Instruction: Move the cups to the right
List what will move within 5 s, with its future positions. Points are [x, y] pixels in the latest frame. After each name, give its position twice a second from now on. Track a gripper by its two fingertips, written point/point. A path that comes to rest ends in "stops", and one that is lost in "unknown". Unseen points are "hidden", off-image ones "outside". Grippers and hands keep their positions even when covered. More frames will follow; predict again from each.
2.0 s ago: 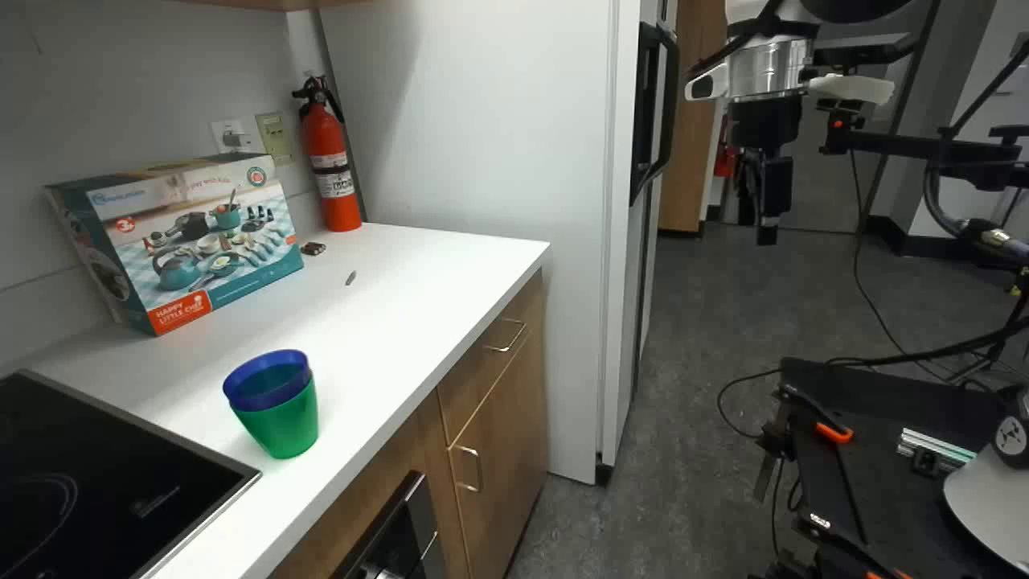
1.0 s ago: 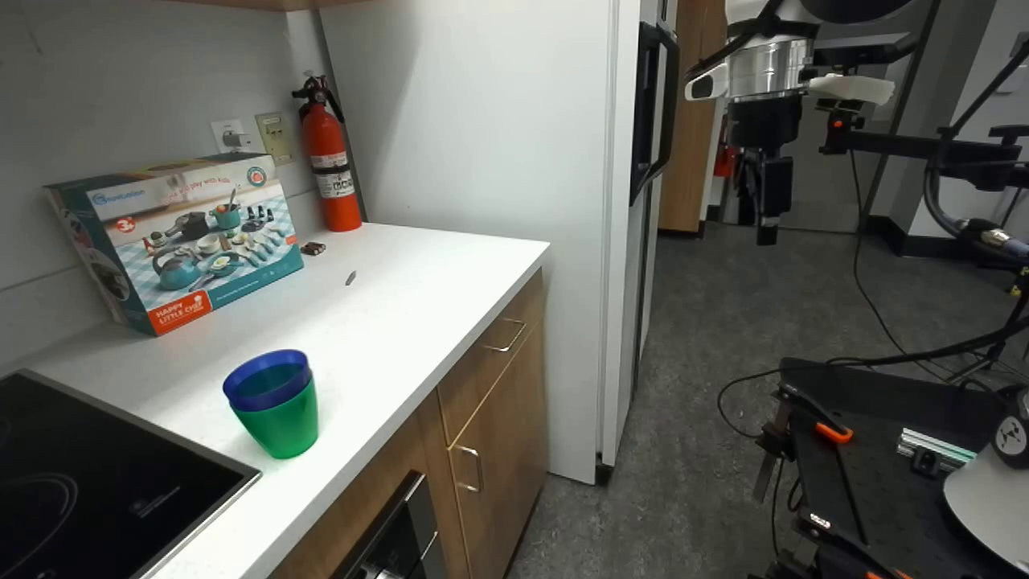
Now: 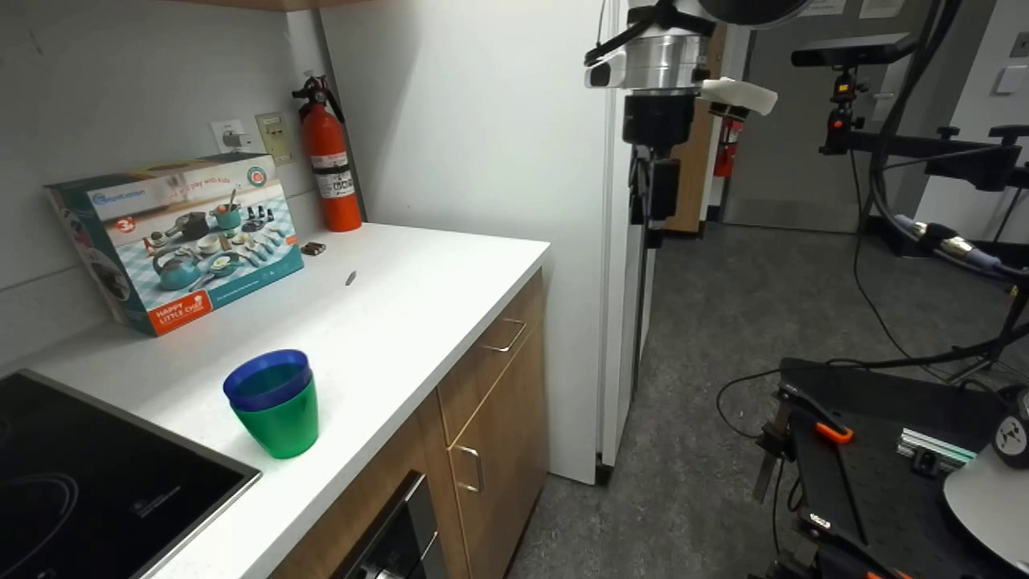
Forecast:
stacked blue and green cups: [275, 404] [275, 404] [275, 404] [275, 404] [275, 404] [275, 404] [275, 404] [275, 404] [276, 403] [285, 396] [307, 380]
gripper: [639, 224]/[652, 246] [562, 221]/[570, 245] [557, 221]/[565, 245] [532, 224]/[536, 250] [446, 254]/[439, 287] [363, 266]/[327, 297] [322, 305]/[270, 340] [321, 335]/[271, 377] [325, 348]/[290, 386] [316, 364]/[307, 377] [321, 362]/[318, 365]

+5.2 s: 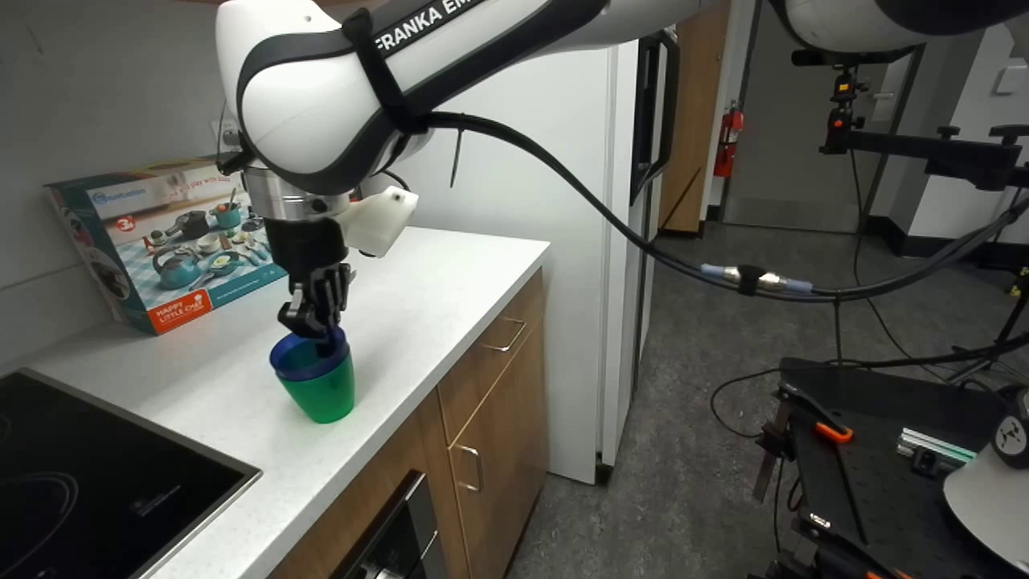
stacked blue and green cups: [315, 373] [356, 329] [393, 285] [432, 246] [468, 228] [481, 237] [483, 244] [486, 251] stops
gripper: [331, 351]/[329, 354] [369, 310]/[367, 313] [404, 269]/[402, 272] [447, 229]/[445, 231] [483, 216]/[481, 217] [494, 226]/[492, 227] [496, 236]/[494, 237] [499, 244]/[495, 246] [506, 237]/[483, 246] [502, 212]/[468, 224] [477, 190]/[440, 202]

